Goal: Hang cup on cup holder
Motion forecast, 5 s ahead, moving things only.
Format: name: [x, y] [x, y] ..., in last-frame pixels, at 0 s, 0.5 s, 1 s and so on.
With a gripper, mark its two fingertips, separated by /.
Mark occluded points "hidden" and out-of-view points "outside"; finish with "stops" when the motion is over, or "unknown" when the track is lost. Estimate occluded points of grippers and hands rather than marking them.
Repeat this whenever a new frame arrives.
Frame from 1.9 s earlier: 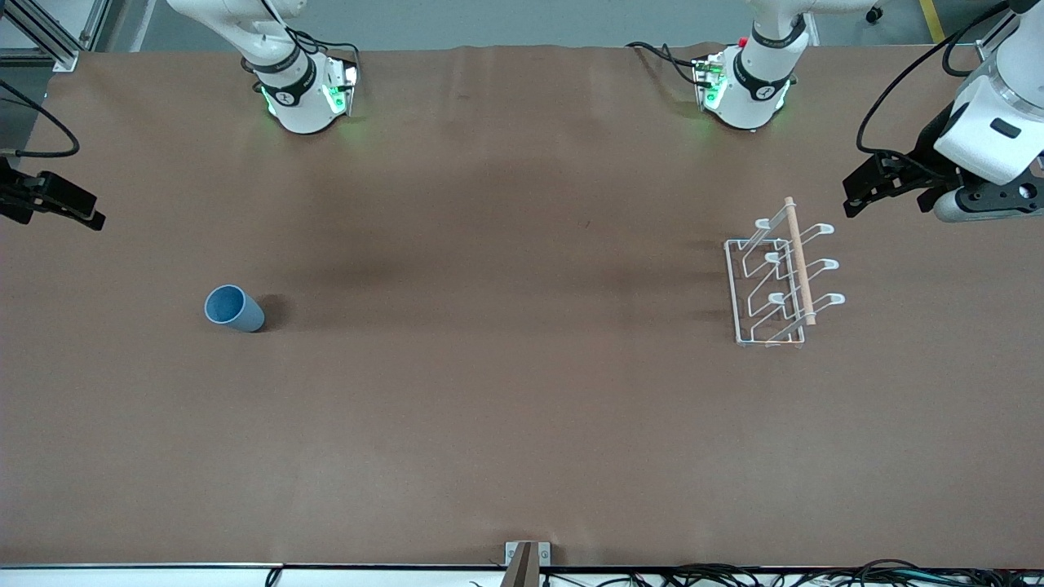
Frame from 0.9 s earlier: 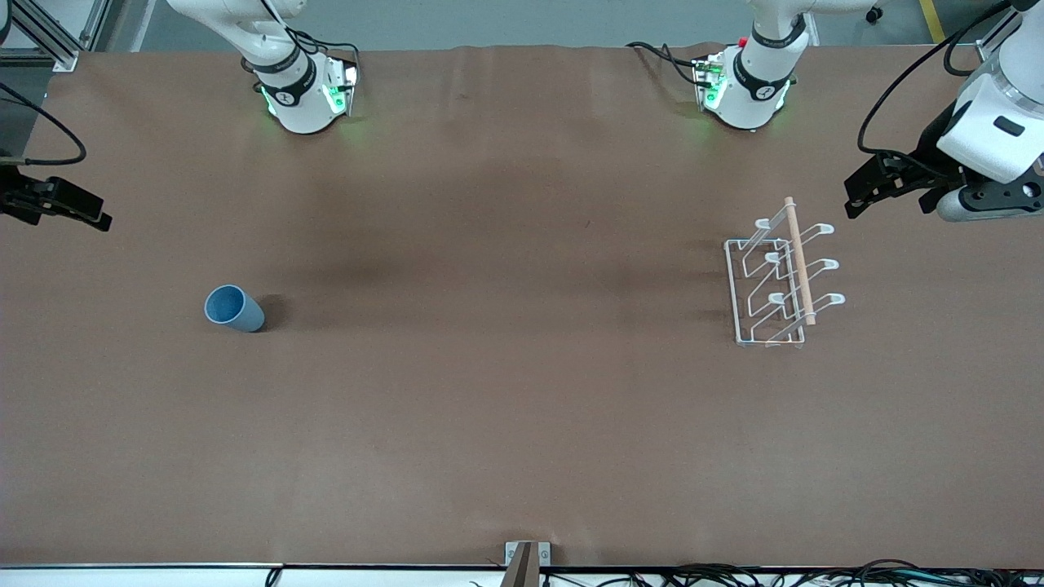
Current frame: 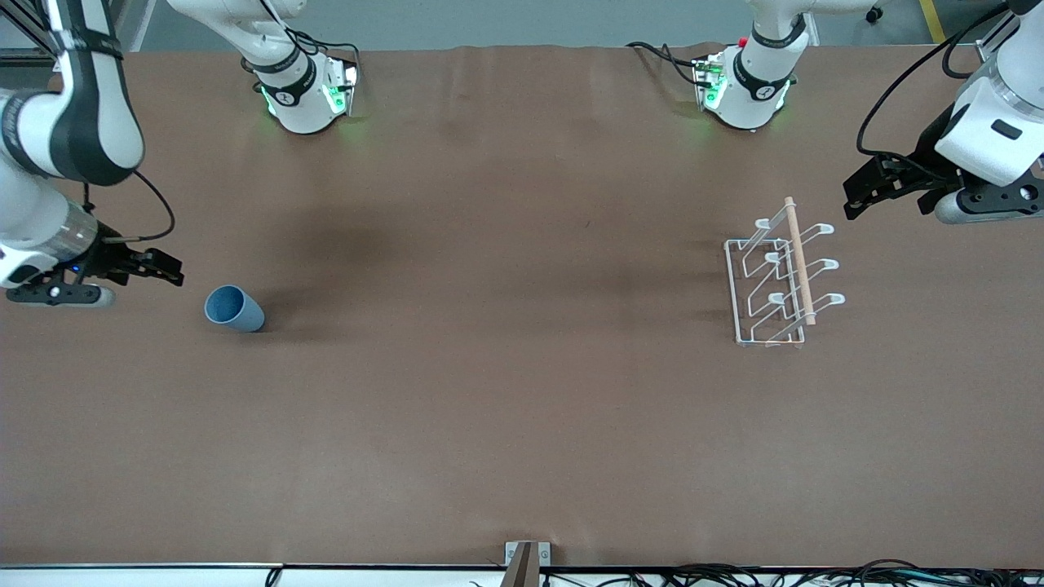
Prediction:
blue cup: [233, 308] [233, 308] [233, 308] [235, 308] [228, 306] [226, 297] [274, 281] [356, 264] [442, 254] [490, 249] [525, 244]
robot's left gripper: [851, 214]/[919, 209] [850, 216]/[918, 210] [850, 216]/[918, 210] [850, 216]/[918, 210] [850, 216]/[918, 210] [852, 216]/[920, 211] [858, 215]/[926, 211] [850, 213]/[920, 213] [811, 202]/[873, 233] [717, 198]/[760, 245] [632, 212]/[658, 264]
robot's right gripper: [127, 279]/[177, 280] [165, 304]/[211, 304] [183, 307]/[225, 305] [204, 308]/[222, 307] [215, 307]/[217, 307] [181, 297]/[183, 297] [249, 286]/[251, 286] [330, 269]/[331, 268] [428, 260]/[429, 259] [476, 256]/[476, 255] [511, 250]/[512, 249]

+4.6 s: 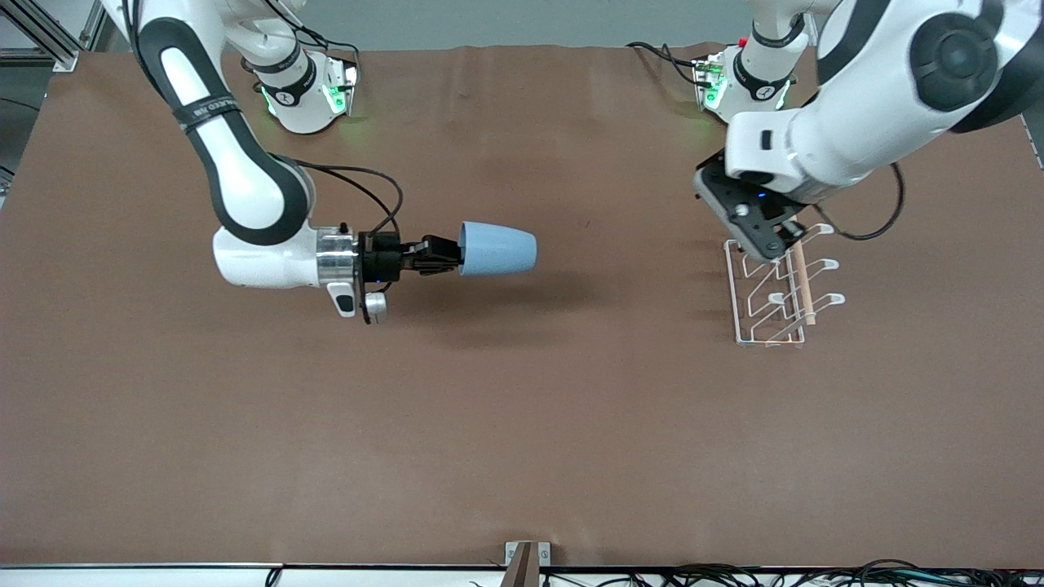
blue cup: [498, 248] [530, 243] [535, 245] [535, 245] [535, 245] [537, 245] [541, 246] [552, 246] [618, 241] [700, 231] [771, 235]
robot's left gripper: [701, 197]/[740, 246] [617, 212]/[641, 265] [581, 219]/[597, 272] [558, 217]/[565, 271] [544, 218]/[549, 270] [528, 223]/[531, 269] [529, 225]/[532, 269] [542, 226]/[545, 269] [614, 223]/[622, 264] [707, 214]/[722, 254] [764, 217]/[775, 259]
robot's right gripper: [484, 256]/[484, 255] [516, 250]/[517, 249] [520, 252]/[520, 251] [520, 251]/[521, 251] [520, 251]/[521, 250] [522, 249]/[522, 248] [522, 249]/[523, 249] [515, 255]/[523, 244] [488, 277]/[500, 260] [386, 303]/[418, 290] [268, 322]/[315, 317]

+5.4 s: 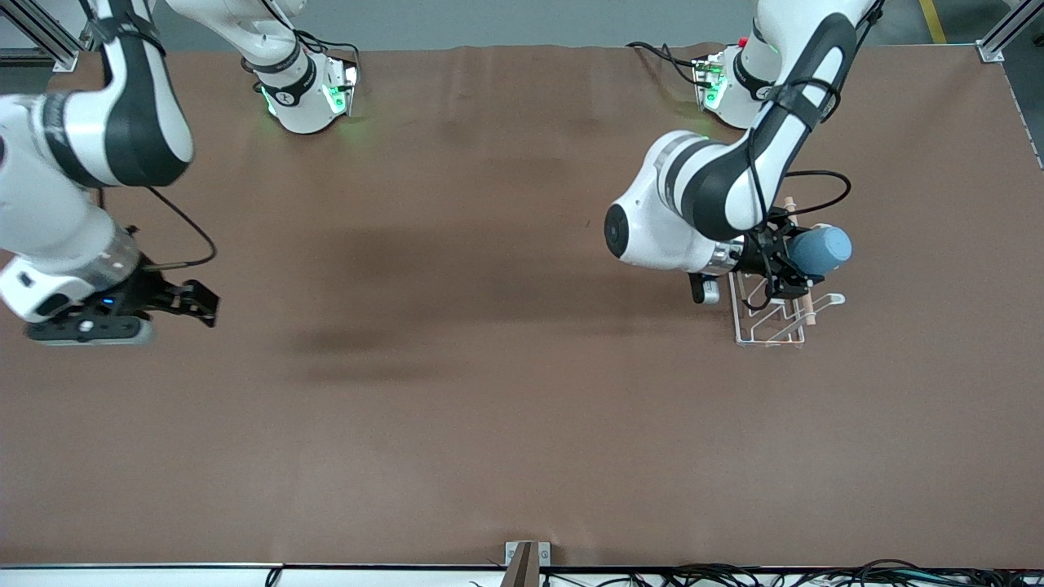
blue cup: [817, 251] [807, 276] [793, 288] [783, 292] [772, 297] [764, 304] [761, 306] stops
robot's left gripper: [810, 236]/[821, 278] [804, 263]/[812, 303] [793, 272]/[800, 311] [784, 274]/[790, 312] [778, 278]/[785, 314] [774, 274]/[787, 317] [785, 265]/[819, 302] [791, 259]/[856, 268] [842, 243]/[912, 233] [902, 187]/[971, 174] [948, 162]/[1025, 158]
robot's right gripper: [145, 322]/[206, 321] [73, 267]/[139, 274] [6, 202]/[76, 215] [10, 204]/[79, 217] [7, 210]/[75, 224] stops

